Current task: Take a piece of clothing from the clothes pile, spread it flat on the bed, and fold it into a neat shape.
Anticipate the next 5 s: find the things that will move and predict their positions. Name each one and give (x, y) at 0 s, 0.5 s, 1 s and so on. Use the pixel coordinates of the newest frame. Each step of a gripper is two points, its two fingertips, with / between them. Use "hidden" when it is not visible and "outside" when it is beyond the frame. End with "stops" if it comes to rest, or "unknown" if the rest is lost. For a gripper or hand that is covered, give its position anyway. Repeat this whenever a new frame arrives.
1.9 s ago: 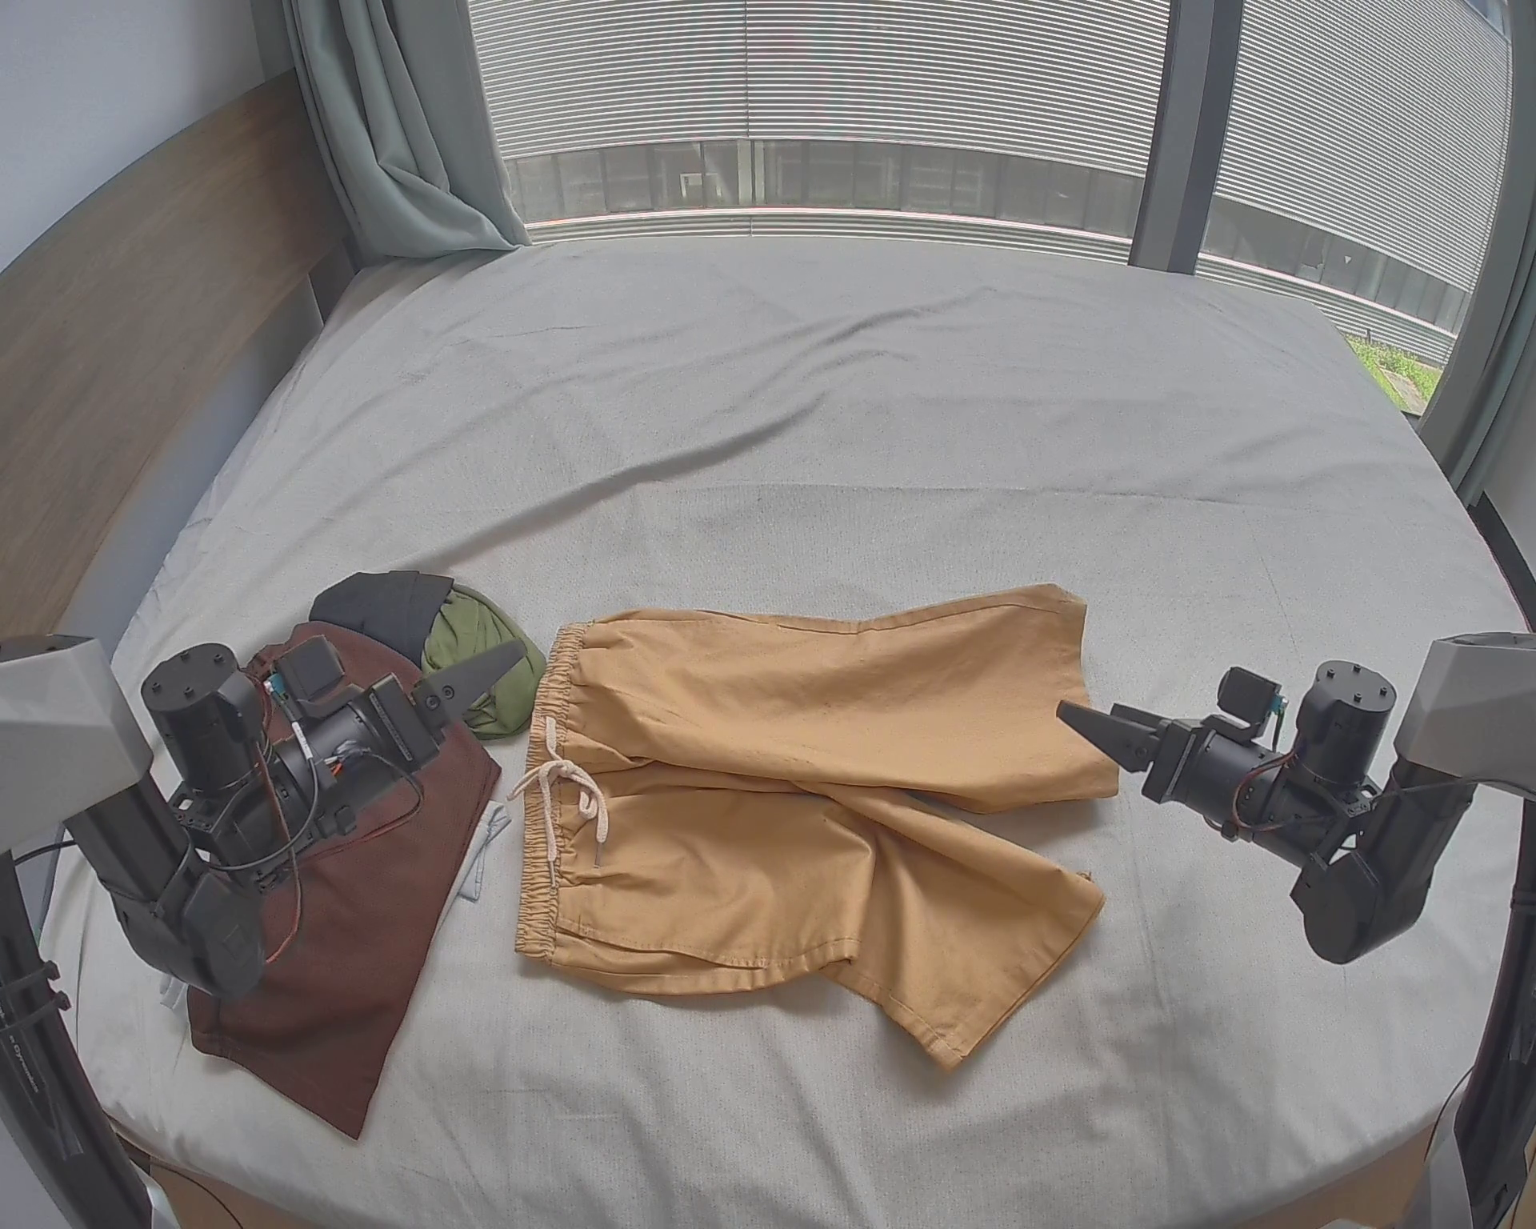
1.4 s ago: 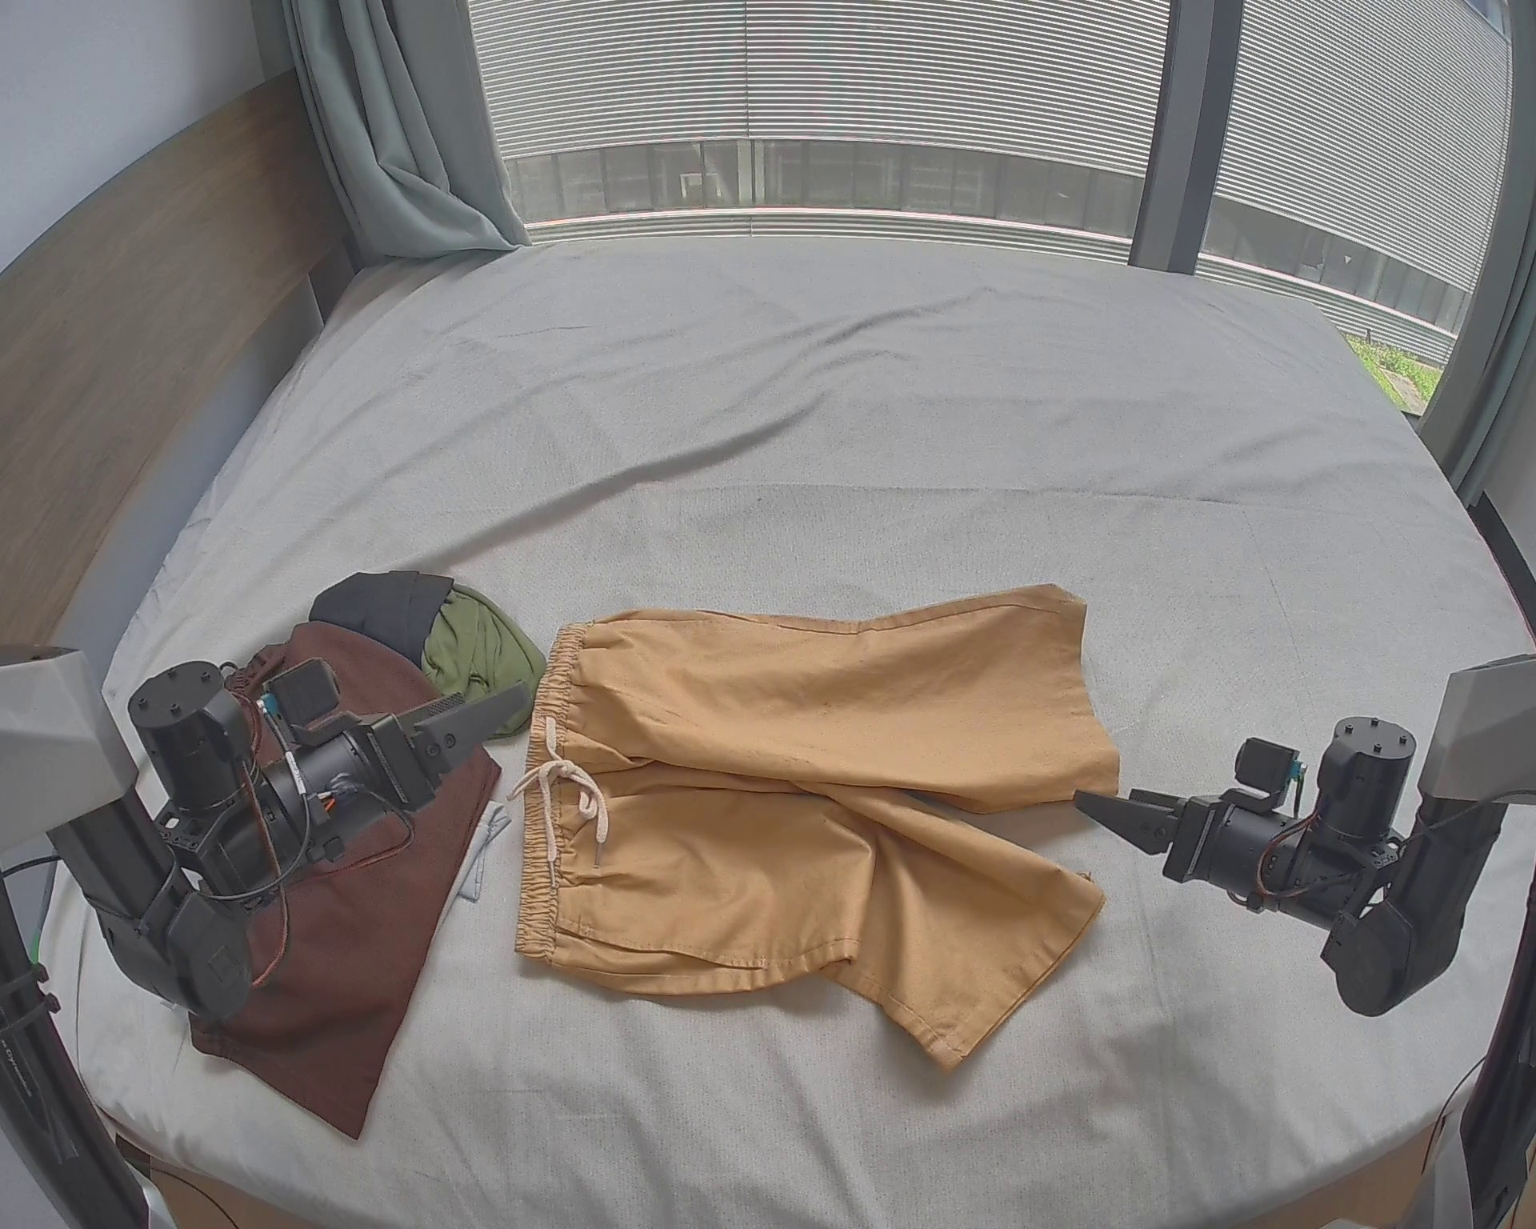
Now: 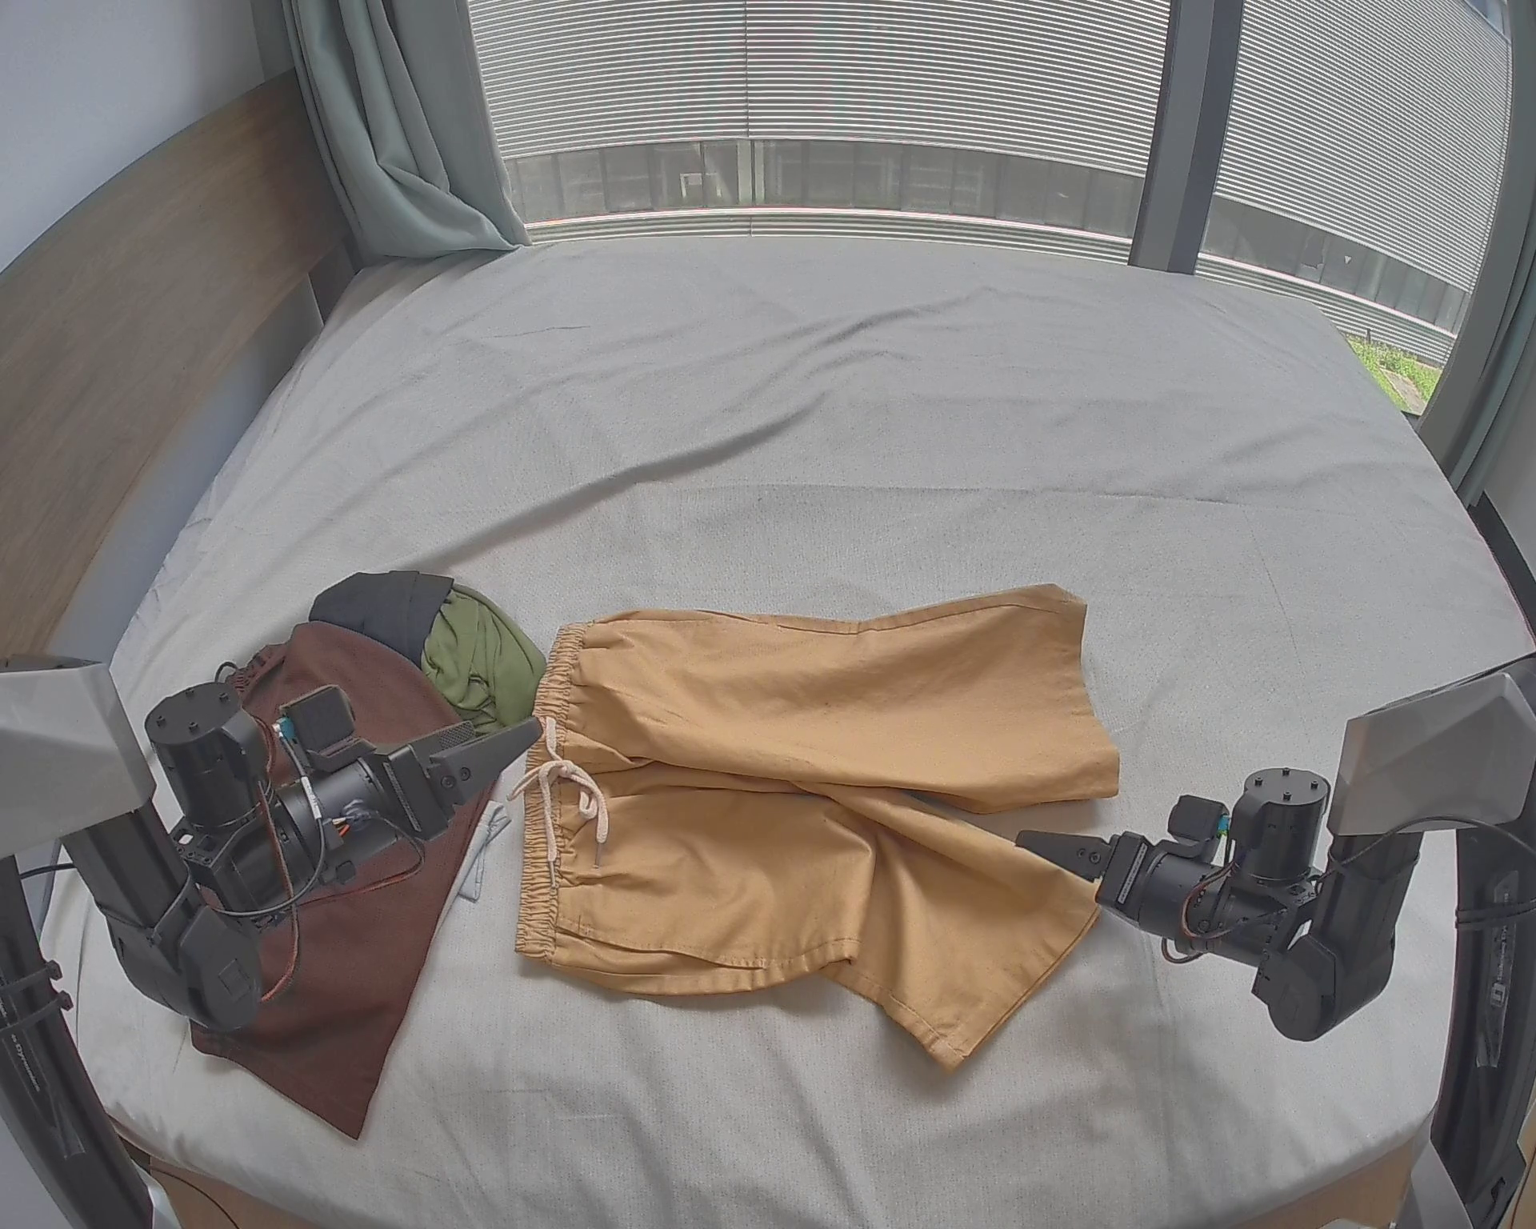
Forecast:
robot's left gripper: (472, 731)/(537, 731) (477, 741)/(543, 744) (478, 743)/(545, 745) (482, 747)/(549, 750) (482, 747)/(550, 752) (484, 751)/(552, 757) (490, 757)/(558, 763) stops
robot's right gripper: (1022, 834)/(1072, 867) (1042, 821)/(1077, 847) (1074, 841)/(1077, 843) (1068, 854)/(1122, 877) (1047, 849)/(1082, 880) (1075, 836)/(1077, 838) (1090, 783)/(1092, 785) (1064, 822)/(1118, 844) (1036, 953)/(1097, 954) (997, 997)/(1061, 993) (961, 1019)/(1025, 1015)

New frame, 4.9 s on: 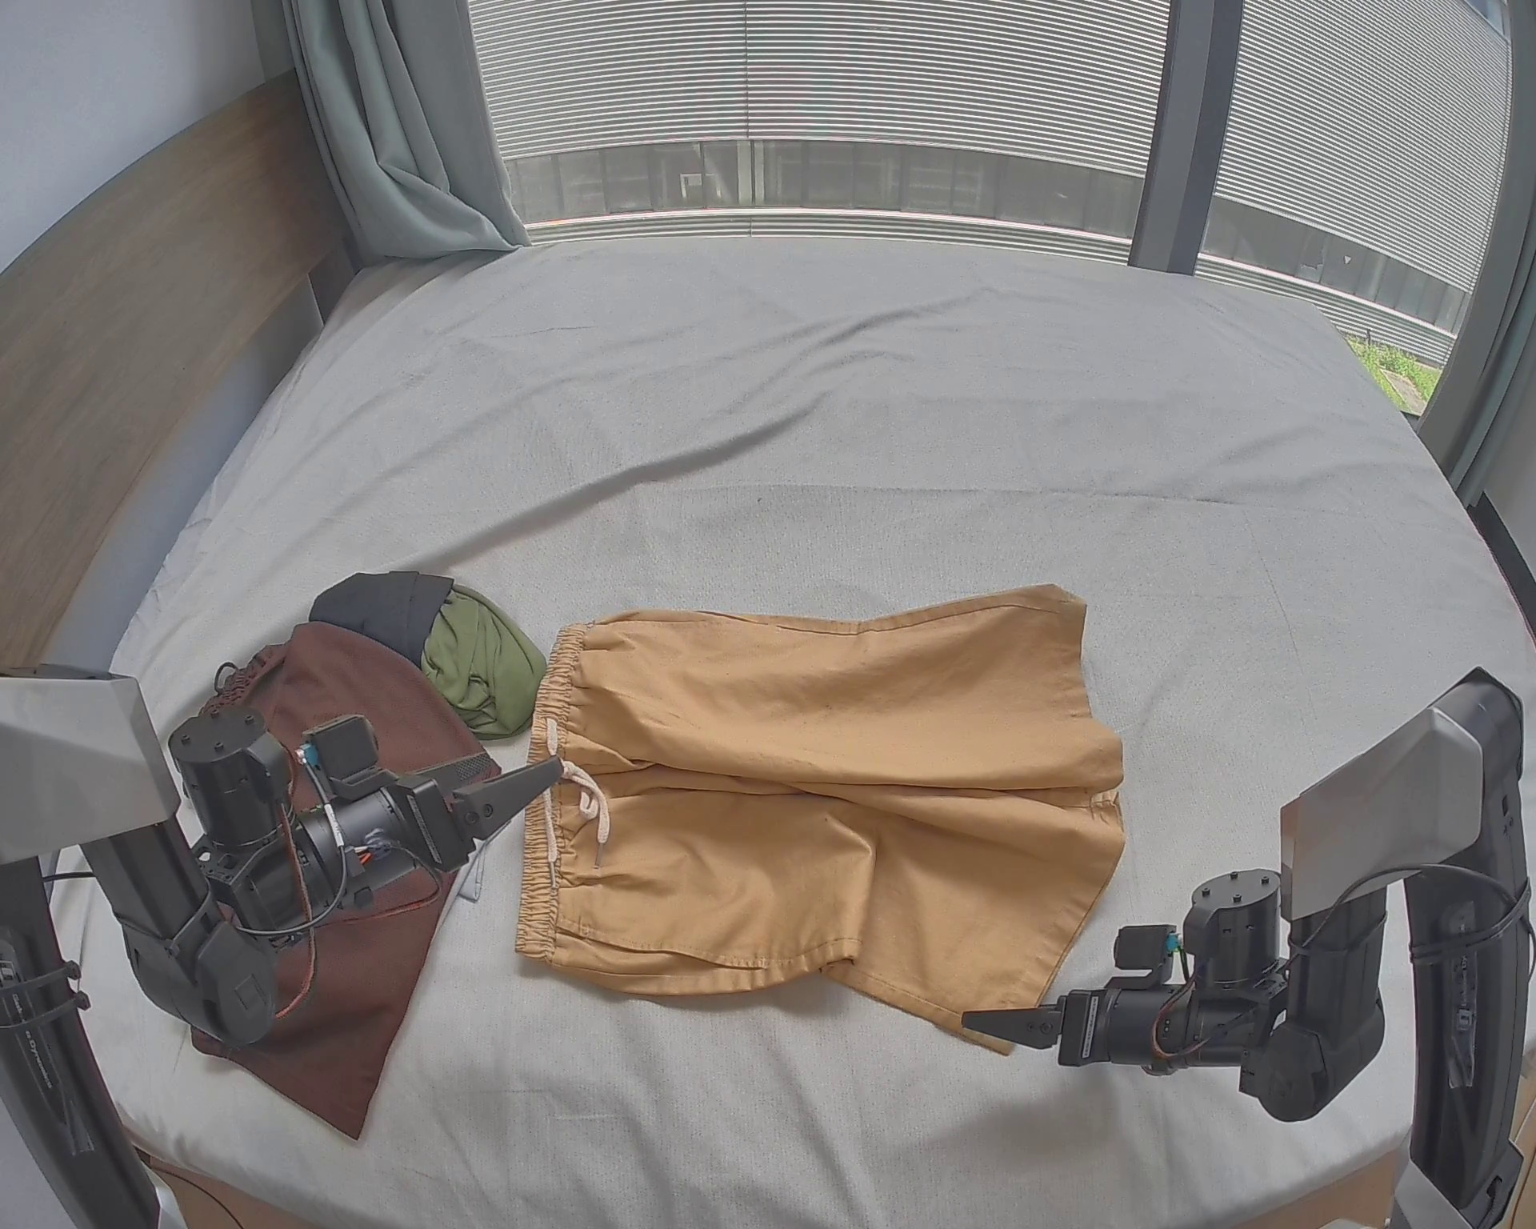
tan drawstring shorts: (828, 799) (828, 799) (830, 802) (840, 806) (840, 806) (840, 807) (840, 811) (832, 836) (829, 848) stops
robot's left gripper: (490, 762)/(558, 769) (492, 768)/(561, 775) (493, 781)/(561, 787) (494, 834)/(564, 845) (499, 896)/(569, 904) (518, 932)/(587, 939) (555, 940)/(560, 940) (527, 972)/(532, 973) (516, 981)/(521, 983) (506, 984)/(535, 990) (492, 978)/(556, 993)
robot's right gripper: (966, 1018)/(1031, 1013) (989, 1018)/(997, 1018) (1023, 1023)/(1027, 1023) (1090, 1013)/(1094, 1012) (1091, 1010)/(1095, 1010) (1091, 1009)/(1095, 1008) (1091, 1012)/(1095, 1012) (1107, 1047)/(1111, 1046) (1109, 1060)/(1113, 1059) (1088, 1068)/(1128, 1054) (1073, 1071)/(1133, 1047)

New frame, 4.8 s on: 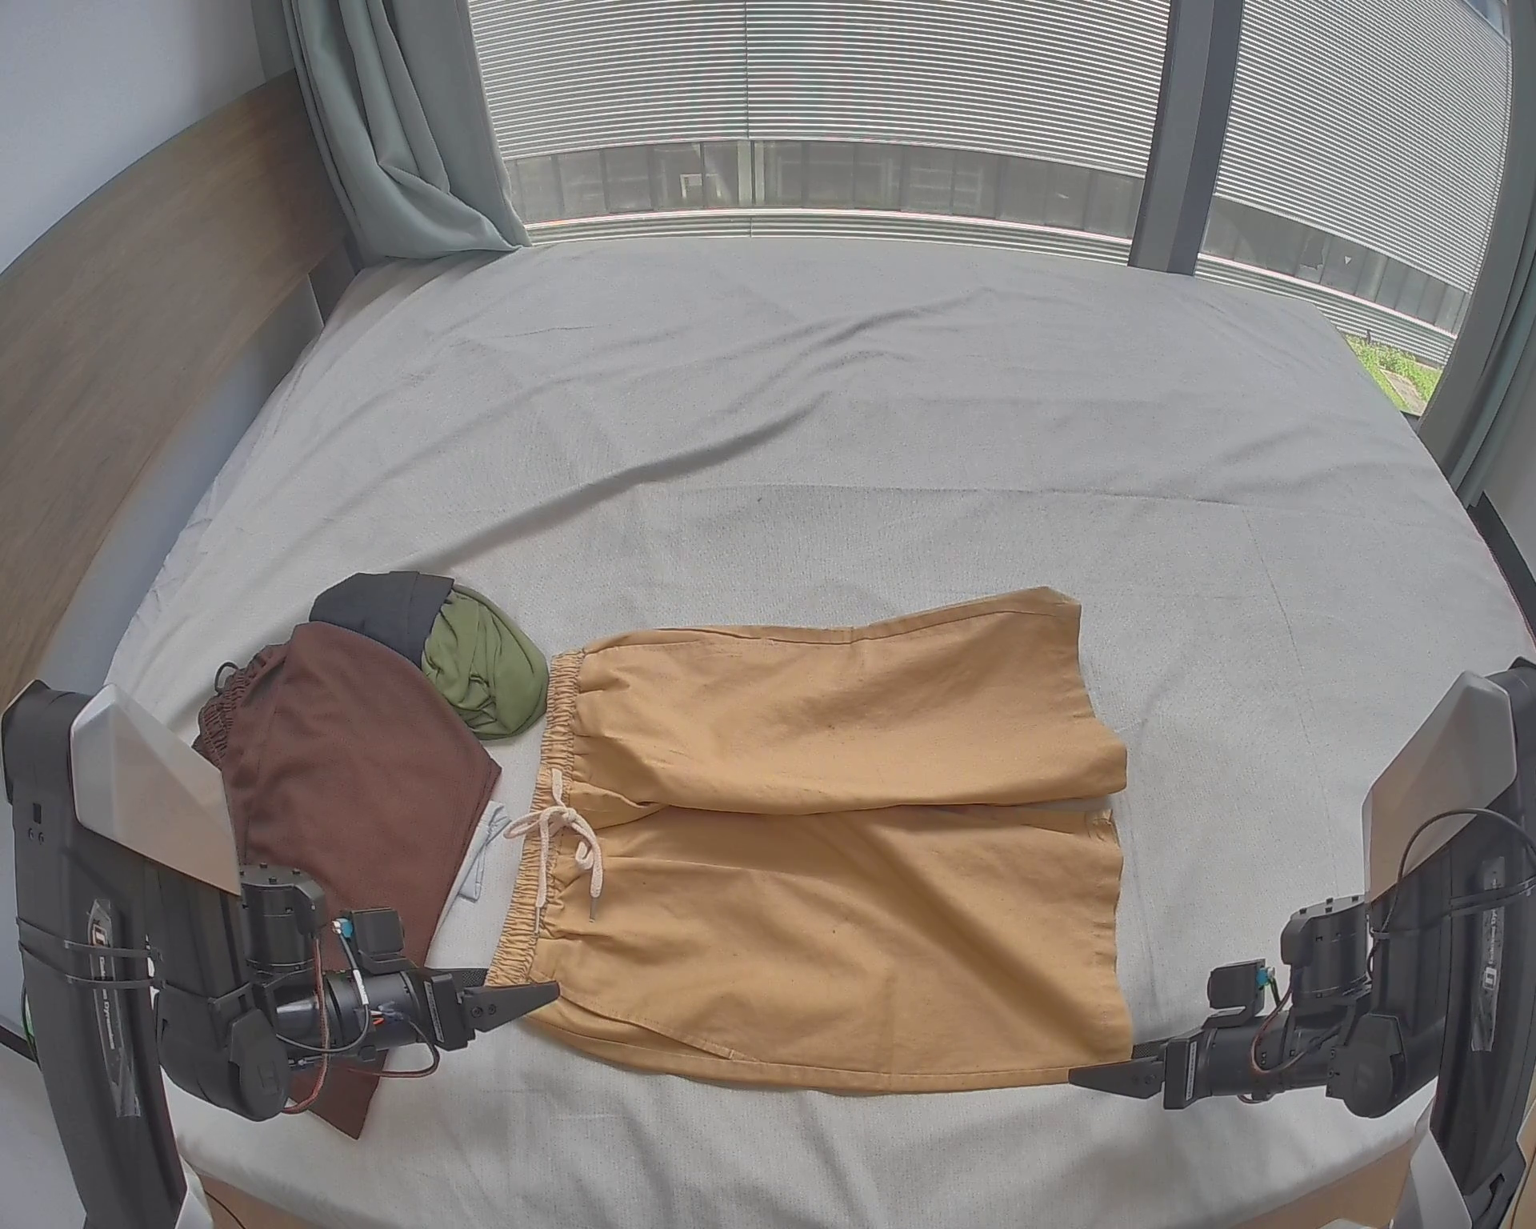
tan drawstring shorts: (828, 850) (828, 850) (828, 850) (828, 850) (828, 847) (830, 833) (830, 809) (833, 783) (840, 753) (829, 743) (827, 746)
robot's left gripper: (491, 977)/(555, 992) (515, 988)/(531, 992) (521, 992)/(526, 993) (524, 994)/(529, 995) (523, 981)/(528, 983) (507, 914)/(511, 916) (492, 849)/(496, 850) (479, 801)/(482, 800) (462, 744)/(465, 742) (438, 689)/(441, 688) (434, 711)/(437, 709)
robot's right gripper: (1074, 1070)/(1135, 1047) (1071, 1072)/(1131, 1048) (1061, 1071)/(1120, 1045) (1090, 1067)/(1093, 1065) (1086, 1049)/(1089, 1047) (1111, 983)/(1113, 980) (1140, 925)/(1141, 922) (1177, 870)/(1178, 867) (1200, 844)/(1200, 841) (1209, 843)/(1210, 839) (1215, 850)/(1215, 846)

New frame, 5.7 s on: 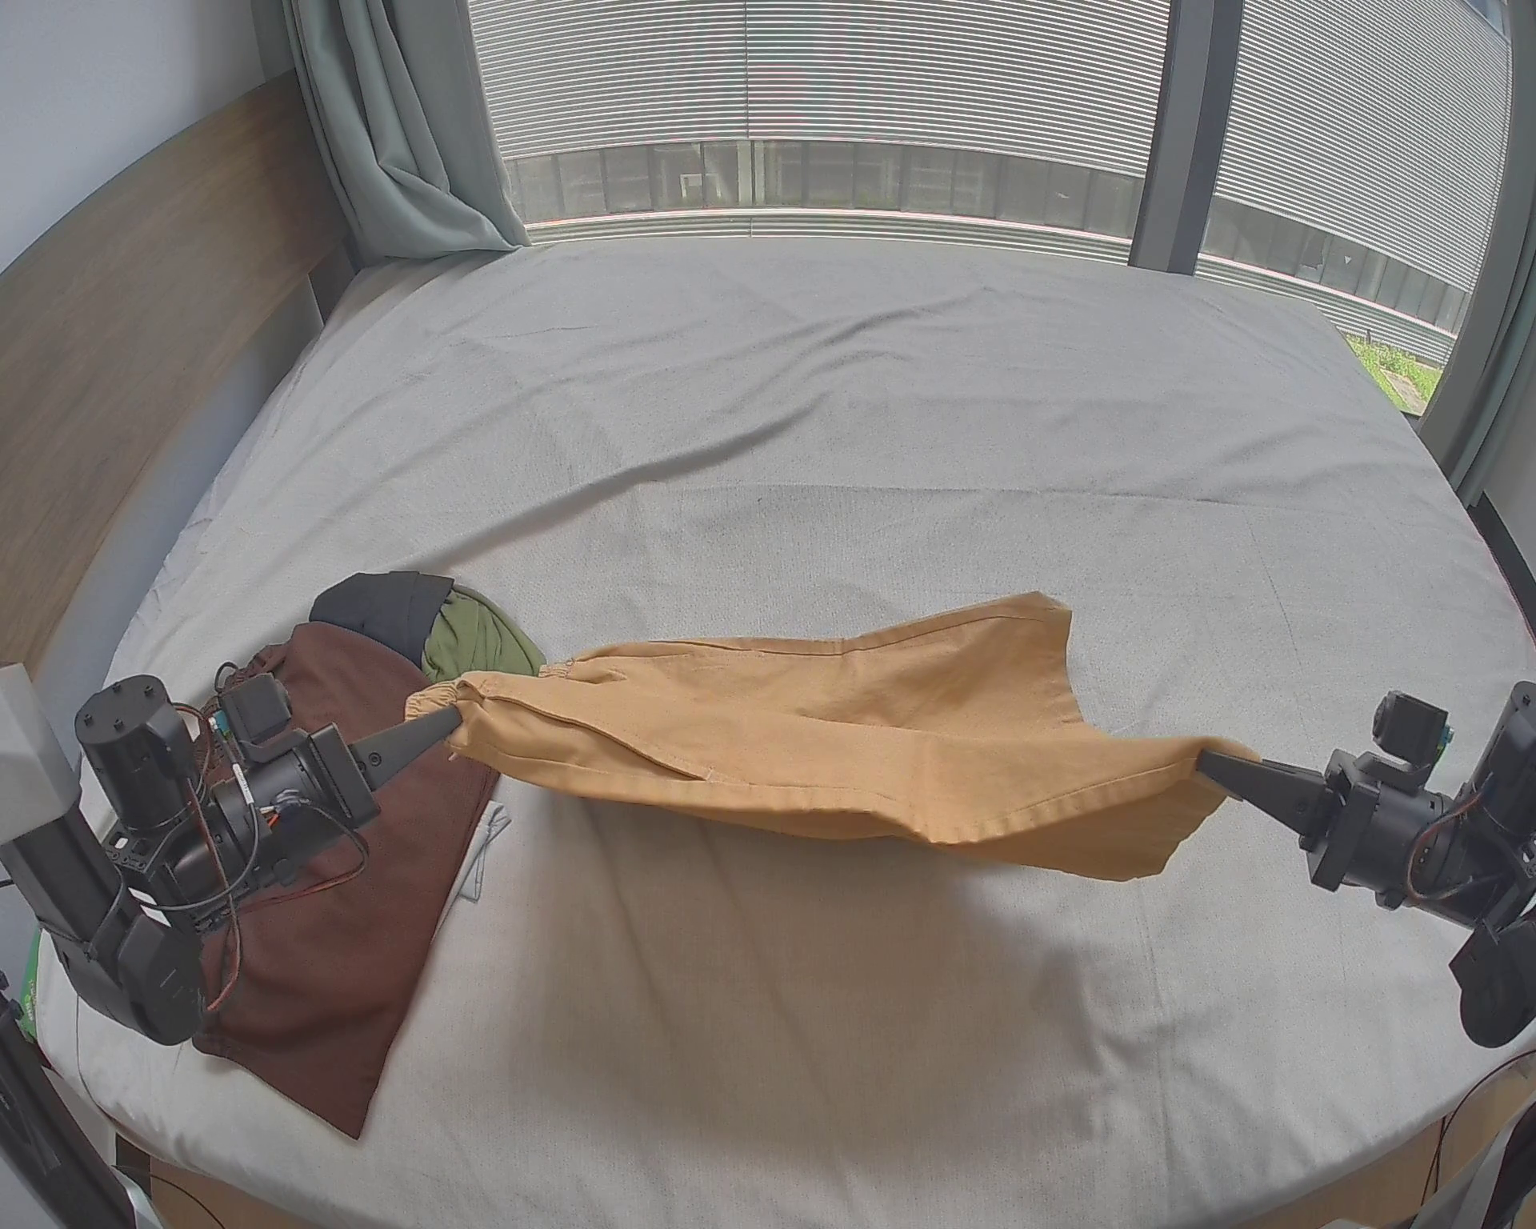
tan drawstring shorts: (840, 744) (840, 744) (837, 738) (829, 726) (826, 717) (827, 709) (830, 706) (827, 723) stops
robot's left gripper: (452, 720)/(455, 718) (476, 741)/(480, 740) (468, 713)/(472, 711) (472, 701)/(476, 699) (490, 677)/(494, 674) (497, 655)/(501, 651) (518, 636)/(522, 633) (519, 648)/(543, 624) (497, 643)/(542, 592) (501, 651)/(549, 605) (528, 679)/(587, 650)
robot's right gripper: (1204, 756)/(1205, 754) (1176, 708)/(1176, 707) (1161, 644)/(1162, 644) (1144, 603)/(1145, 603) (1125, 591)/(1126, 592) (1105, 576)/(1106, 576) (1088, 561)/(1090, 562) (1077, 562)/(1086, 566) (1067, 576)/(1099, 588) (1086, 661)/(1123, 671) (1055, 780)/(1108, 779)

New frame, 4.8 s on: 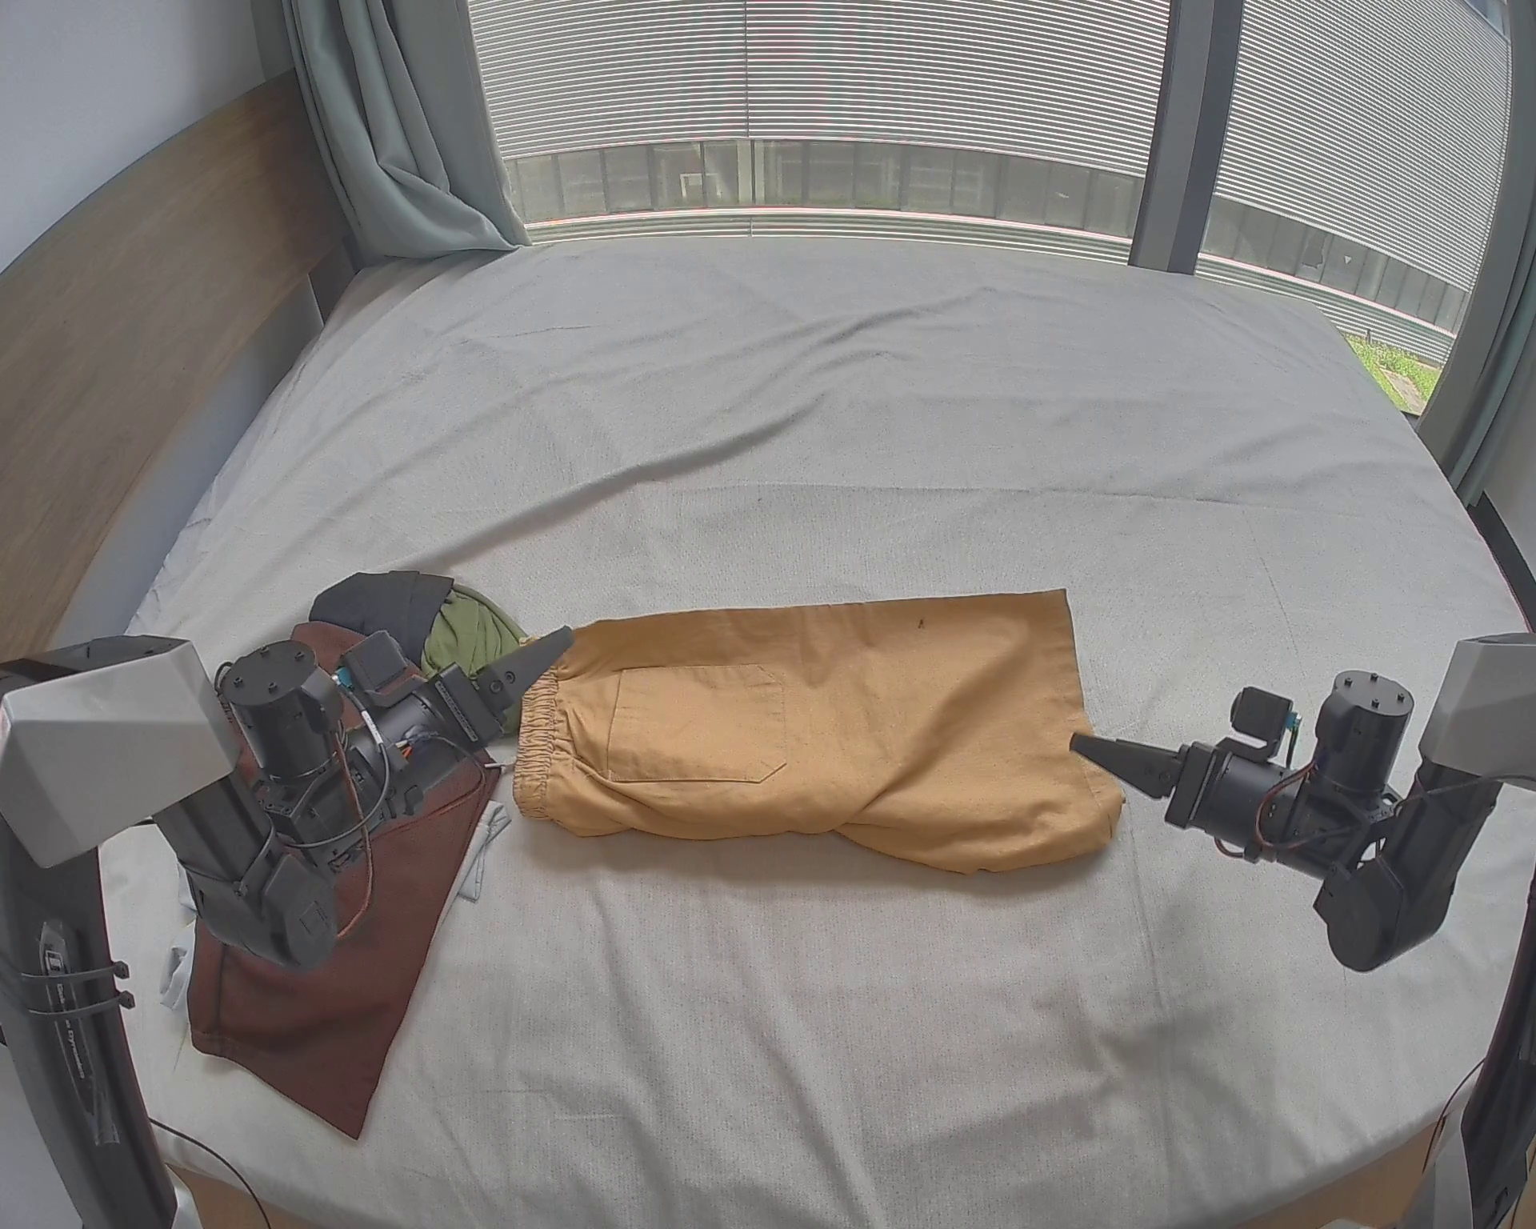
tan drawstring shorts: (826, 727) (826, 727) (826, 727) (826, 727) (826, 727) (828, 732) (840, 746) (864, 811) (878, 835) stops
robot's left gripper: (515, 674)/(570, 641) (530, 677)/(590, 649) (530, 682)/(590, 655) (532, 692)/(591, 664) (532, 696)/(592, 668) (534, 699)/(593, 672) (532, 696)/(591, 668) (533, 696)/(592, 669) (538, 683)/(595, 657) (531, 684)/(590, 668) (536, 694)/(595, 679)
robot's right gripper: (1077, 736)/(1119, 741) (1016, 821)/(1078, 817) (954, 872)/(1017, 872) (890, 822)/(949, 836) (869, 806)/(927, 827) (902, 821)/(905, 823) (933, 826)/(937, 828) (969, 911)/(973, 912) (984, 936)/(988, 937) (983, 940)/(996, 942) (955, 997)/(1032, 1001)

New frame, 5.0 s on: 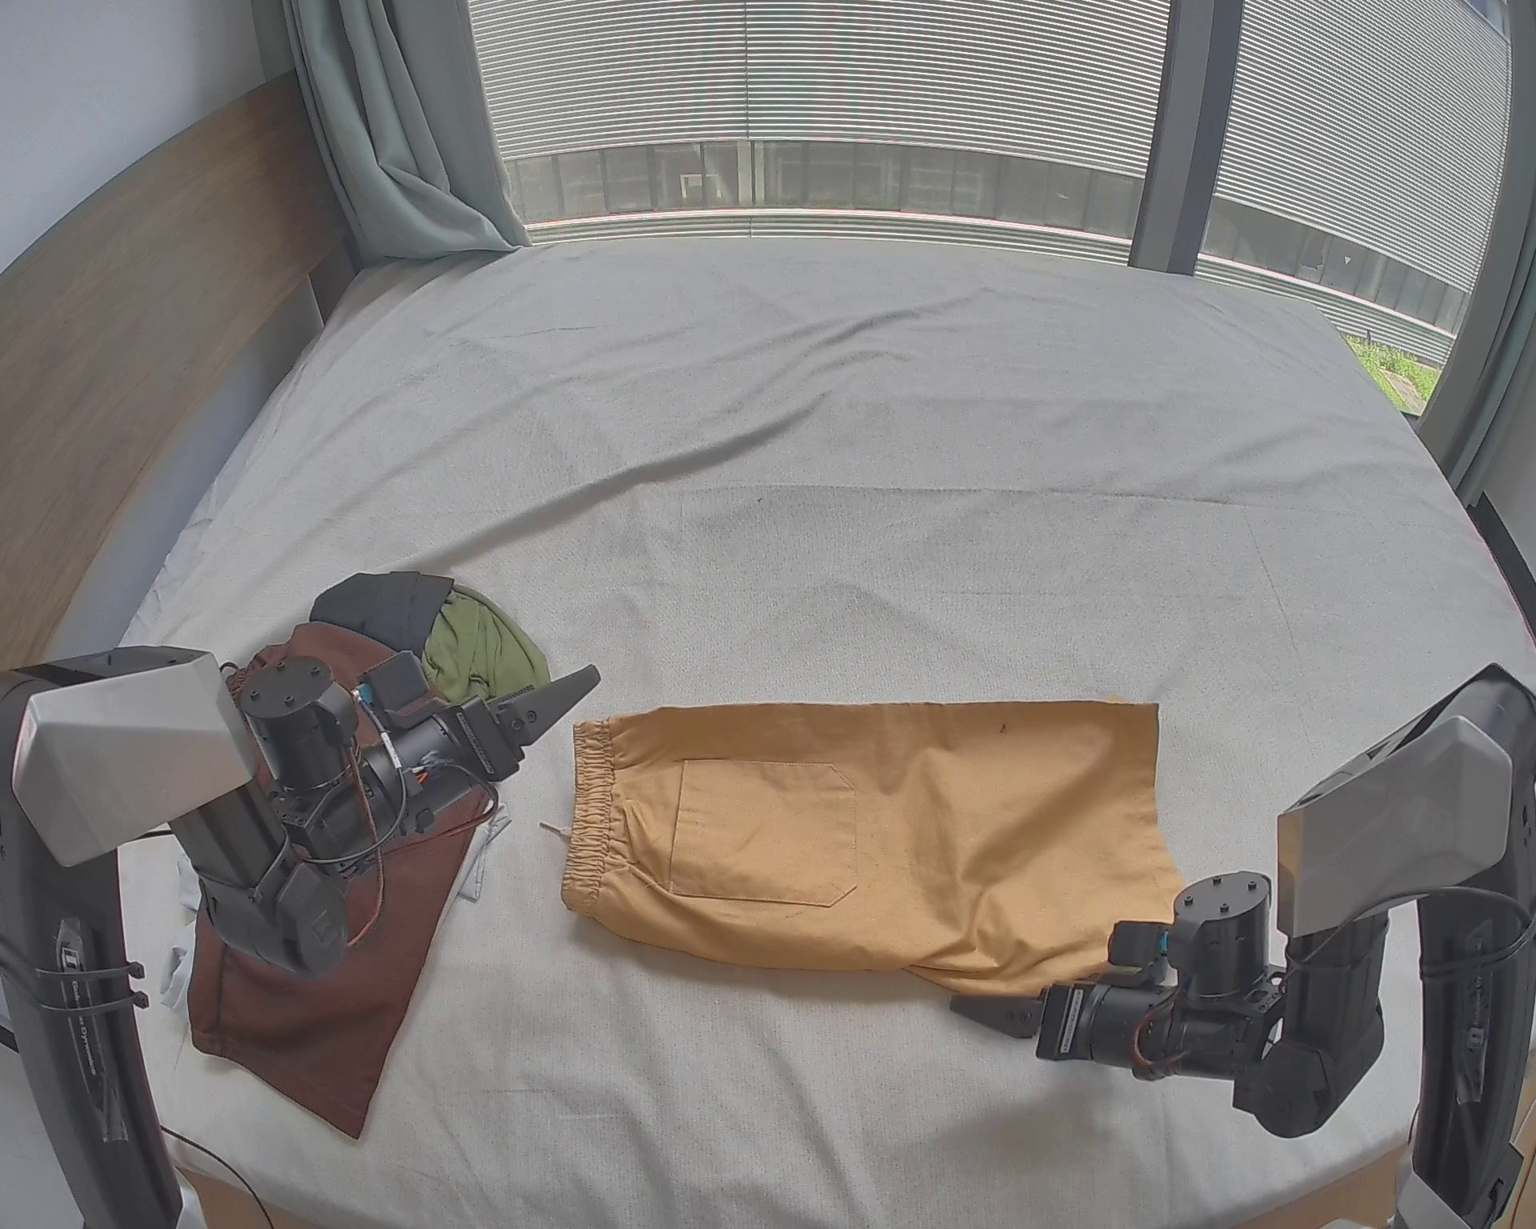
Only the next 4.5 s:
robot's left gripper: (536, 694)/(595, 679) (536, 698)/(593, 683) (537, 699)/(594, 683) (544, 723)/(599, 709) (555, 803)/(610, 783) (569, 884)/(626, 864) (605, 889)/(662, 860) (620, 857)/(675, 821) (640, 844)/(650, 837) (614, 812)/(625, 807)
robot's right gripper: (955, 997)/(1032, 1001) (938, 1079)/(1012, 1054) (967, 963)/(1025, 938) (1030, 850)/(1071, 835) (1031, 852)/(1073, 837) (1026, 867)/(1071, 854) (1018, 878)/(1064, 865) (1014, 886)/(1061, 873) stops

